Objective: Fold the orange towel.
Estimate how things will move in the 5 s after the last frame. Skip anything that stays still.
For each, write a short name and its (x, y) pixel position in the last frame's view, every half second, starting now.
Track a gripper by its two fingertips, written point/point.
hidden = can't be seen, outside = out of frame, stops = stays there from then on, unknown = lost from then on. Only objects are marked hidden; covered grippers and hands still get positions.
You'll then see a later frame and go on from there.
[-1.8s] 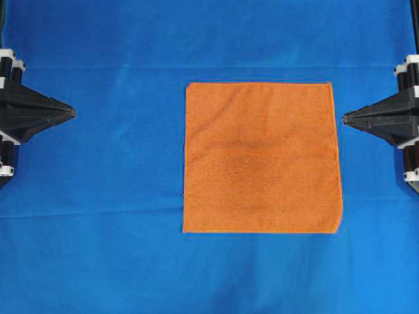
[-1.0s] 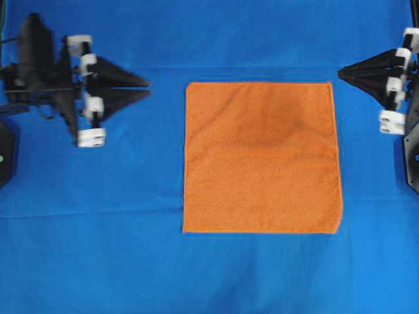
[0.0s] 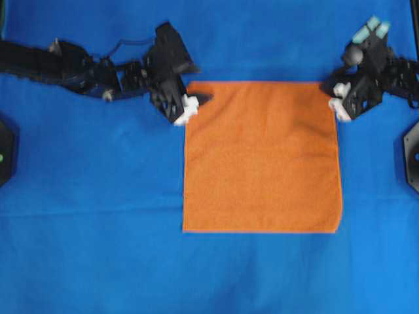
orange towel: (263, 158) (263, 158) (263, 155) (263, 157) (263, 171) (263, 187) (263, 191) stops
robot's left gripper: (201, 68)/(215, 100) (205, 82)/(207, 88) (206, 80)/(207, 83) (205, 81)/(206, 84) (199, 134)/(200, 138) (196, 196)/(196, 199) (194, 213)/(194, 216) (201, 205)/(197, 227) (201, 175)/(196, 207) (197, 137)/(198, 166) (195, 143)/(196, 170)
robot's right gripper: (317, 93)/(336, 70) (325, 90)/(331, 82) (325, 84)/(331, 76) (330, 84)/(337, 75) (330, 135)/(336, 126) (337, 201)/(340, 191) (334, 232)/(336, 221) (335, 227)/(339, 215) (334, 209)/(344, 176) (333, 162)/(347, 130) (329, 169)/(343, 139)

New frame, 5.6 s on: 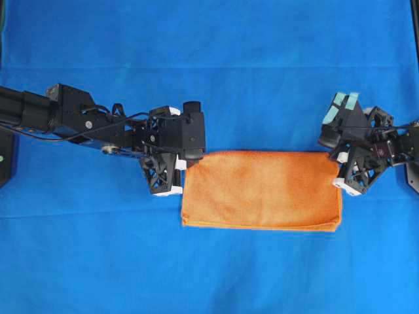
orange towel: (263, 190) (259, 170) (259, 150) (271, 132) (266, 122) (272, 127) (275, 133) (256, 135) (250, 136) (243, 138) (239, 140)
robot's left gripper: (195, 158)/(195, 161) (191, 151)/(191, 155) (180, 151)/(180, 155) (220, 178)/(220, 182) (263, 194)/(262, 198) (287, 198)/(286, 202) (300, 202)/(299, 206) (240, 201)/(239, 204) (239, 193)/(236, 215) (234, 183)/(229, 225) (196, 161)/(190, 206)
robot's right gripper: (329, 162)/(333, 151) (332, 147)/(337, 135) (337, 137)/(342, 124) (312, 74)/(320, 62) (259, 35)/(267, 23) (277, 37)/(285, 24) (286, 48)/(294, 36) (233, 54)/(239, 42) (231, 59)/(237, 47) (228, 72)/(245, 37) (257, 89)/(273, 50)

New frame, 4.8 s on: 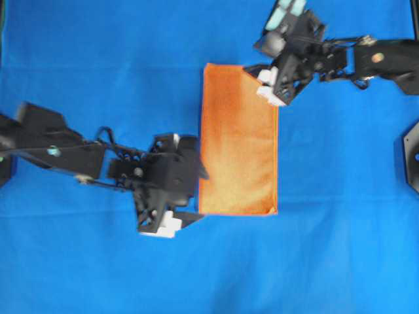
orange towel: (239, 140) (239, 140) (239, 140) (239, 140) (239, 140) (239, 139) (239, 138) (239, 131) (240, 126) (240, 142) (239, 160)
robot's left gripper: (211, 176)/(204, 219) (168, 118)/(166, 164) (141, 103)/(142, 149) (166, 85)/(171, 129) (205, 55)/(218, 89) (208, 55)/(221, 84) (217, 73)/(218, 76) (217, 64)/(218, 67) (213, 57)/(215, 60) (214, 97)/(214, 101) (210, 158)/(210, 162)
robot's right gripper: (240, 76)/(257, 40) (287, 120)/(297, 77) (301, 139)/(306, 95) (296, 102)/(310, 63) (274, 77)/(293, 46) (268, 83)/(285, 55) (270, 81)/(276, 71) (274, 69)/(280, 59) (275, 60)/(282, 50) (282, 94)/(288, 82) (281, 151)/(286, 139)

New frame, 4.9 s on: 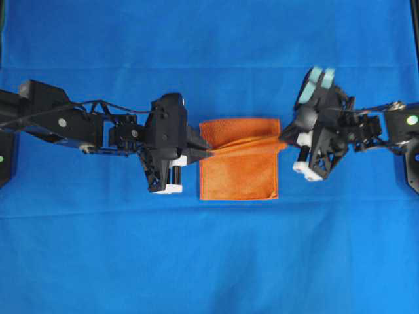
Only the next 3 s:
robot's left gripper: (211, 152)/(211, 156) (207, 180)/(206, 184) (208, 172)/(205, 200) (193, 158)/(187, 198) (123, 126)/(117, 171) (69, 106)/(66, 150) (65, 111)/(63, 153)
robot's right gripper: (282, 143)/(287, 131) (276, 173)/(279, 161) (268, 191)/(278, 155) (283, 178)/(291, 138) (336, 144)/(343, 98) (359, 139)/(366, 96) (356, 139)/(362, 98)

